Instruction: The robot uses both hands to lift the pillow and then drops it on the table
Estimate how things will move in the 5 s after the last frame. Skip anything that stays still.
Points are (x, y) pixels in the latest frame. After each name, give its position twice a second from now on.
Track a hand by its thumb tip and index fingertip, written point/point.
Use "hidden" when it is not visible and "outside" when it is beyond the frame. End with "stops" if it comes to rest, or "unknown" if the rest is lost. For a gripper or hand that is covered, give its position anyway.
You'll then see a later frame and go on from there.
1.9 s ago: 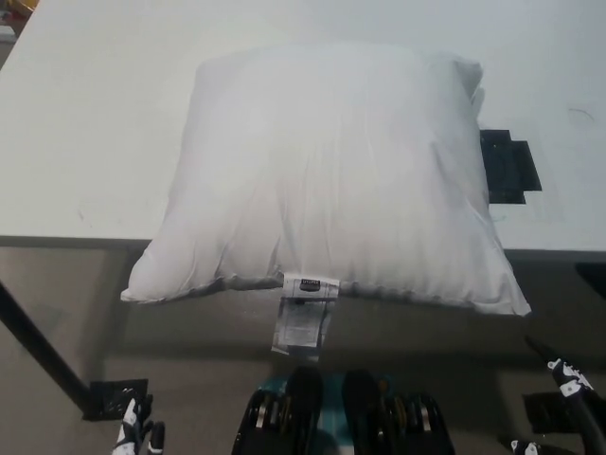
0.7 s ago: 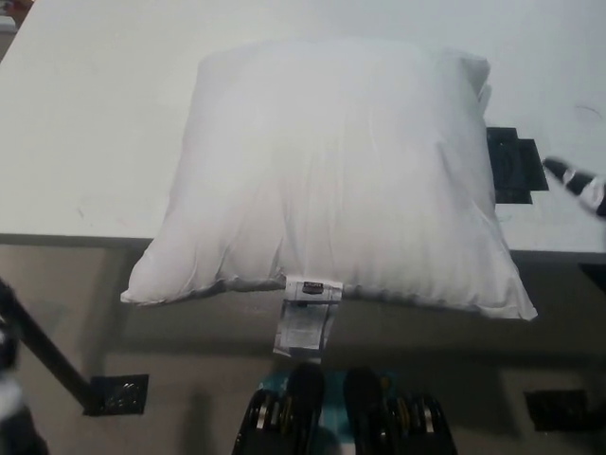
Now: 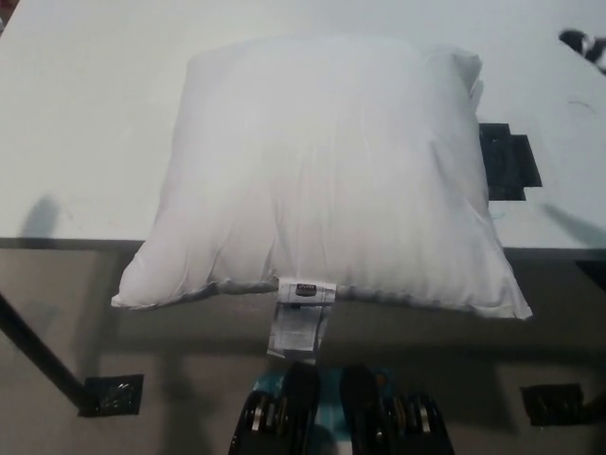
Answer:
white pillow: (328, 171) (328, 171) (328, 171) (328, 171) (325, 171) (309, 173) (305, 168) (317, 165) (327, 171) (322, 174) (318, 140)
left robot hand: outside outside outside (5, 140)/(24, 109) (35, 166)/(83, 147) (75, 152)/(117, 143) (118, 104)/(149, 109) (176, 101)/(194, 106) (202, 129)/(219, 126) (199, 141)/(214, 134) (190, 92)/(204, 88)
right robot hand: (562, 35)/(604, 0) outside outside (473, 52)/(532, 9) (448, 105)/(494, 50) (432, 113)/(455, 78) (425, 117)/(439, 94) (428, 133)/(435, 106) (431, 153)/(431, 123) (423, 158)/(423, 124) (419, 132)/(419, 97)

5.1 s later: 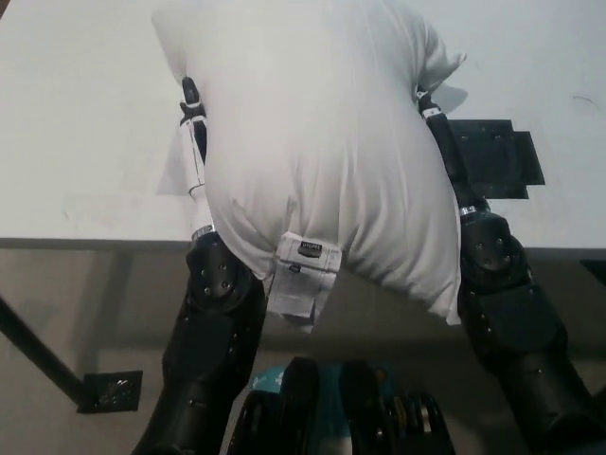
white pillow: (317, 131) (306, 74) (297, 53) (287, 76) (285, 131) (293, 188) (292, 197) (319, 191) (316, 214) stops
left robot hand: (187, 80)/(202, 76) (112, 20)/(131, 0) (49, 0)/(80, 0) outside (141, 69)/(150, 58) (179, 143)/(177, 149) (187, 155)/(181, 156) (205, 143)/(178, 144) (82, 200)/(57, 183) (67, 315)/(50, 296) (91, 386)/(87, 376)
right robot hand: (419, 125)/(419, 91) (441, 50)/(439, 9) (469, 5)/(469, 0) outside (399, 63)/(417, 41) (386, 152)/(398, 126) (386, 163)/(398, 136) (428, 142)/(431, 98) (483, 214)/(532, 128) (505, 319)/(556, 220) (509, 381)/(552, 280)

